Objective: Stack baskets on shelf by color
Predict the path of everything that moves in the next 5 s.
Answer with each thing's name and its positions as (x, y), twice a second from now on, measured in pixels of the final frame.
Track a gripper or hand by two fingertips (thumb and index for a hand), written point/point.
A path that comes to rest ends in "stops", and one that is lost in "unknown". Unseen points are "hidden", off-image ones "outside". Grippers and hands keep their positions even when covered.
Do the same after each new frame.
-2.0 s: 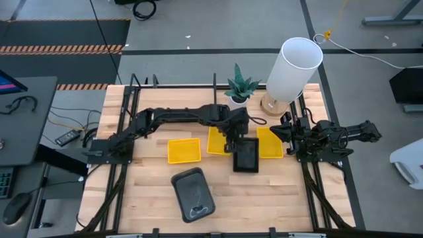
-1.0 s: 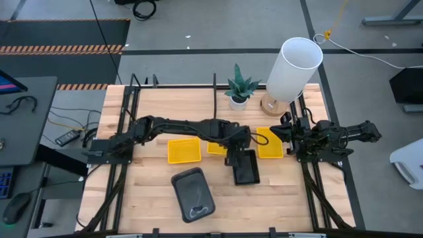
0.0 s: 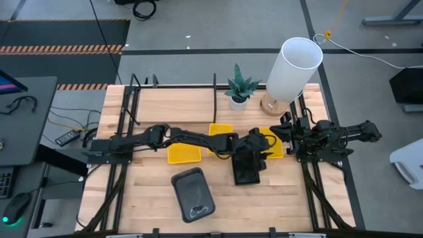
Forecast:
yellow basket: (270, 142) (270, 142) (270, 142) (270, 143) (267, 144) (260, 143) (242, 139) (221, 132) (217, 134) (216, 137) (216, 139)
robot's left gripper: (272, 146)/(273, 152) (269, 149)/(270, 156) (268, 154)/(269, 162) (264, 157)/(264, 161) (267, 157)/(267, 158) (258, 153)/(258, 153) (238, 147)/(238, 148) (219, 144)/(218, 145) (215, 147)/(215, 148) (211, 150)/(211, 150) (213, 154)/(212, 156)

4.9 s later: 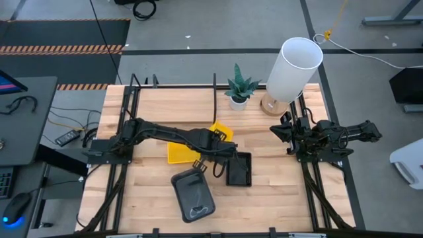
large gray basket: (193, 195) (193, 195) (193, 195) (193, 195) (193, 195) (193, 195) (193, 195) (191, 197) (187, 200) (191, 197) (189, 180)
robot's left gripper: (213, 154)/(212, 155) (213, 145)/(210, 153) (206, 150)/(204, 155) (203, 161)/(203, 165) (197, 167)/(196, 173) (189, 163)/(189, 166) (188, 167)/(191, 177) (187, 174)/(190, 184) (187, 178)/(188, 181) (186, 177)/(186, 177) (188, 161)/(188, 162)

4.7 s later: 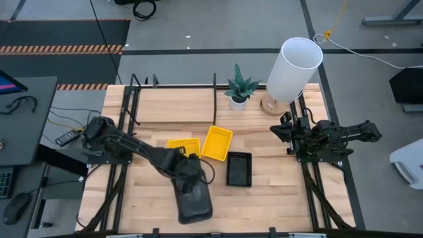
large gray basket: (192, 196) (187, 169) (185, 137) (185, 117) (189, 107) (194, 100) (195, 100) (196, 100) stops
human hand: outside outside outside outside (156, 234)/(151, 228) (165, 226)/(161, 215) (169, 225)/(165, 214) (172, 227)/(171, 213) (175, 228)/(178, 213) (177, 229)/(183, 212) outside
robot's left gripper: (188, 172)/(188, 173) (186, 147)/(186, 148) (185, 119)/(185, 119) (188, 99)/(188, 100) (192, 87)/(192, 88) (195, 86)/(195, 86) (196, 86)/(196, 86) (198, 84)/(198, 86) (200, 79)/(200, 85) (202, 80)/(202, 86) (212, 109)/(211, 114)

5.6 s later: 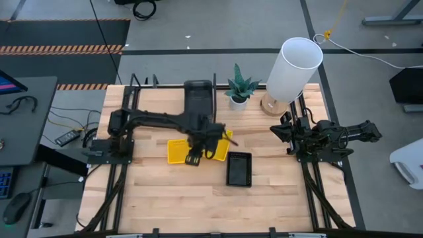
yellow basket: (217, 143) (217, 143) (217, 143) (217, 143) (217, 143) (217, 143) (217, 143) (218, 145) (221, 151) (222, 155) (221, 157)
yellow basket: (217, 143) (217, 143) (217, 143) (217, 143) (217, 143) (217, 143) (217, 143) (218, 145) (221, 151) (222, 155) (221, 157)
yellow basket: (184, 151) (184, 151) (184, 151) (183, 151) (181, 151) (194, 148) (209, 145) (218, 145) (222, 151) (222, 155) (221, 156)
robot's left gripper: (200, 152)/(199, 157) (195, 159)/(195, 164) (198, 156)/(198, 164) (195, 157)/(196, 162) (189, 163)/(189, 163) (192, 164)/(192, 164) (201, 158)/(201, 158) (206, 150)/(206, 150) (208, 154)/(208, 153) (211, 164)/(209, 163) (215, 165)/(206, 170)

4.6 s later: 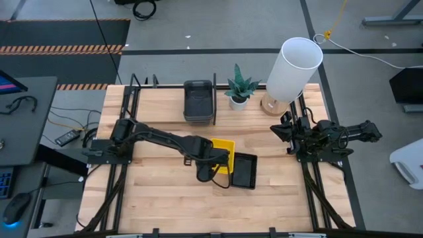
yellow basket: (221, 156) (221, 157) (221, 156) (218, 155) (211, 152) (204, 150) (182, 138) (168, 124) (172, 111) (175, 107) (174, 107)
yellow basket: (221, 156) (221, 157) (221, 156) (218, 155) (211, 152) (204, 150) (182, 138) (168, 124) (172, 111) (175, 107) (174, 108)
yellow basket: (221, 155) (221, 156) (221, 156) (218, 154) (211, 152) (204, 149) (182, 137) (168, 123) (172, 110) (175, 106) (174, 106)
robot's left gripper: (212, 164)/(209, 164) (216, 165)/(209, 173) (222, 169)/(221, 177) (223, 168)/(222, 178) (217, 170)/(217, 172) (202, 166)/(202, 167) (178, 157)/(178, 158) (166, 139)/(166, 140) (170, 123)/(170, 123) (175, 120)/(175, 121) (175, 116)/(176, 125)

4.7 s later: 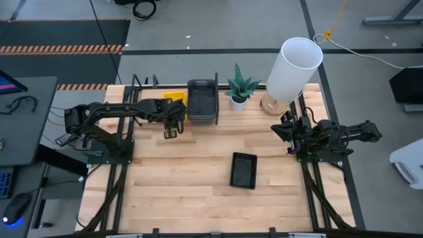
small black basket: (244, 171) (244, 171) (244, 171) (244, 171) (244, 171) (244, 171) (244, 170) (239, 168) (225, 161) (204, 145) (170, 128)
small black basket: (244, 171) (244, 171) (244, 171) (244, 171) (244, 171) (244, 171) (244, 170) (239, 168) (225, 162) (204, 145) (170, 128)
robot's left gripper: (175, 118)/(175, 122) (175, 115)/(177, 125) (194, 129)/(196, 140) (213, 152)/(215, 161) (235, 172)/(235, 183) (244, 180)/(243, 193) (240, 184)/(239, 192) (234, 184)/(234, 185) (222, 179)/(222, 179) (204, 161)/(204, 162) (169, 144)/(169, 144)

